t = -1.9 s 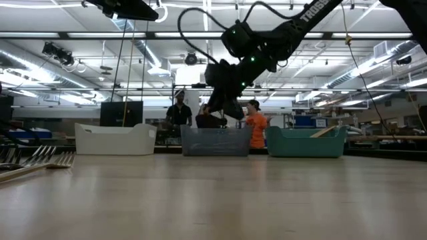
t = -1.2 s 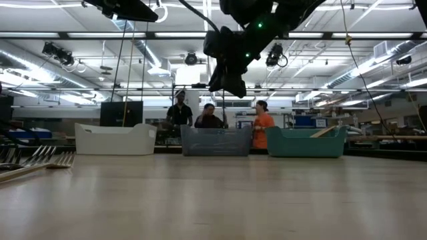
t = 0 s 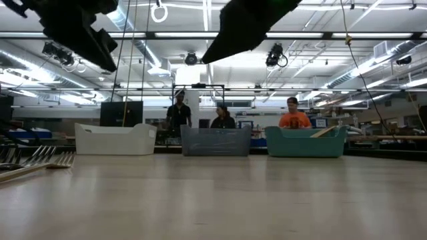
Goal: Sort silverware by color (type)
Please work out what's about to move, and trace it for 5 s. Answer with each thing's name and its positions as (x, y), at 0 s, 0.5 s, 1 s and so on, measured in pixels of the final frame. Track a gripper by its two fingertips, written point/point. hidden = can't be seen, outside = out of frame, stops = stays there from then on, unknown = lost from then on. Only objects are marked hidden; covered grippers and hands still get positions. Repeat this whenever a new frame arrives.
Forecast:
gold fork: (35, 169) (35, 169) (35, 169) (35, 169) (35, 169) (42, 170) (76, 157) (145, 119) (186, 92) (197, 84) (202, 76)
silver fork with red handle: (19, 163) (19, 163) (19, 163) (19, 163) (19, 163) (12, 161) (8, 160) stops
robot's left gripper: (114, 70)/(107, 65) (80, 109)/(67, 103) (58, 122)/(39, 116) (52, 147)/(24, 146) (58, 158)/(30, 158) (51, 168)/(35, 169) (61, 169)/(58, 169) (140, 120)/(139, 121) (170, 96)/(170, 96) (193, 86)/(193, 86) (202, 76)/(202, 75)
robot's right gripper: (205, 60)/(208, 58) (206, 52)/(209, 54) (207, 52)/(210, 53) (210, 54)/(213, 55) (210, 55)/(213, 56) (210, 55)/(213, 55) (211, 56)/(214, 57) (218, 64)/(221, 63) (220, 66)/(222, 63) (230, 67)/(229, 58) (233, 70)/(231, 63)

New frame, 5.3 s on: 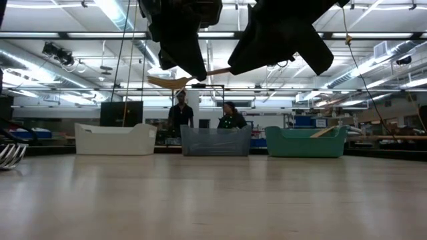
gold fork: (202, 75) (198, 70) (202, 67) (218, 77) (268, 105) (294, 115) (299, 108) (304, 101) (306, 100) (306, 105) (302, 108)
robot's left gripper: (203, 77)/(203, 76) (206, 69)/(206, 69) (208, 68)/(209, 66) (211, 74)/(211, 68) (193, 81)/(190, 79) (181, 84)/(178, 83) (171, 91)/(167, 90) (165, 83)/(159, 80) (160, 84)/(154, 82) stops
robot's right gripper: (233, 72)/(232, 65) (234, 72)/(232, 65) (235, 70)/(234, 69) (247, 79)/(246, 77) (294, 98)/(293, 96) (318, 105)/(316, 103) (323, 79)/(321, 78) (323, 79)/(321, 78) (326, 84)/(324, 83) (322, 89)/(320, 89) (314, 95)/(313, 95)

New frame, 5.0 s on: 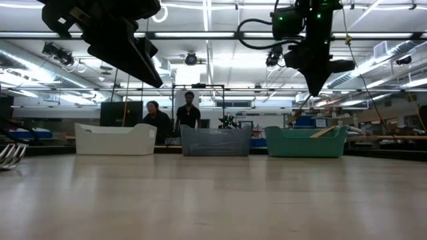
gold fork: (302, 108) (295, 110) (295, 119) (297, 129) hidden hidden hidden hidden hidden hidden hidden
robot's left gripper: (160, 84)/(154, 82) (160, 84)/(154, 82) (159, 86)/(153, 83) (158, 87)/(152, 84) (158, 86)/(152, 84) (107, 104)/(94, 99) (40, 105)/(13, 99) outside outside outside outside
robot's right gripper: (314, 95)/(313, 95) (307, 100)/(306, 99) (310, 113)/(309, 113) (308, 126)/(306, 126) (310, 132)/(305, 129) (298, 111)/(293, 107) (278, 86)/(278, 81) (254, 78)/(256, 76) (249, 64)/(251, 64) (245, 49)/(247, 50) (245, 48)/(247, 49)

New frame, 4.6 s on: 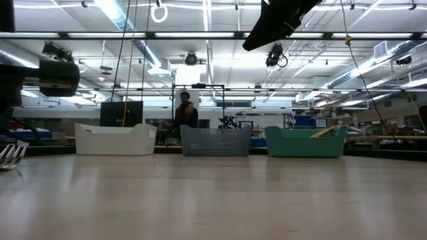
silver fork with red handle: (8, 160) (3, 159) (2, 159) (2, 159) (10, 161) (16, 163) (18, 163) (19, 163) (21, 163) (18, 163) (34, 159)
robot's left gripper: outside outside outside outside outside (4, 162)/outside (12, 161)/outside (6, 161)/outside (15, 171)/outside outside (18, 167)/(12, 168)

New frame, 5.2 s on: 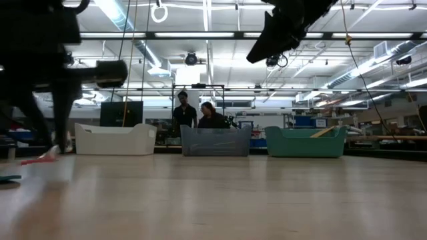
silver fork with red handle: (45, 157) (132, 134) (157, 126) (169, 118) (171, 111) (169, 106) (170, 101) (170, 101) (175, 106) (182, 114) (178, 101)
robot's left gripper: (59, 152)/(55, 153) (124, 135)/(121, 136) (146, 136)/(144, 137) (161, 125)/(160, 124) (166, 116)/(166, 114) (164, 110)/(164, 108) (161, 108)/(160, 106) (161, 108)/(160, 106) (167, 114)/(164, 111) (182, 102)/(174, 104) (181, 84)/(172, 95)
robot's right gripper: (248, 59)/(251, 61) (255, 80)/(258, 83) (256, 61)/(257, 64) (246, 82)/(246, 81) (227, 84)/(227, 77) (225, 92)/(225, 86) (222, 99)/(221, 93) (219, 96)/(218, 92) (220, 99)/(219, 99) (223, 111)/(223, 111) (213, 108)/(213, 108)

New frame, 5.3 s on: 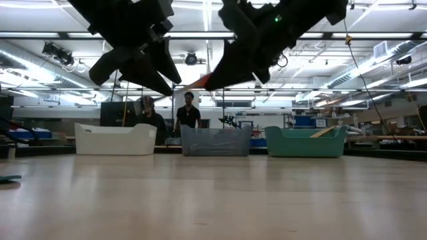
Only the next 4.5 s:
silver fork with red handle: (176, 93) (174, 77) (171, 65) (171, 63) (174, 62) (177, 68) (179, 76) (187, 85) (199, 85) (209, 83)
robot's left gripper: (180, 82)/(171, 93) (178, 75)/(172, 86) (174, 65)/(170, 75) (174, 64)/(170, 72) (170, 69)/(170, 71) (170, 73)/(169, 75) (172, 84)/(171, 85) (180, 93)/(180, 95) (195, 94)/(195, 95) (207, 91)/(208, 92)
robot's right gripper: (207, 88)/(207, 88) (206, 68)/(207, 69) (200, 60)/(201, 61) (202, 65)/(202, 65) (203, 66)/(203, 66) (202, 65)/(204, 68) (208, 61)/(215, 68) (222, 56)/(229, 64) (228, 46)/(236, 54) (231, 42)/(240, 53)

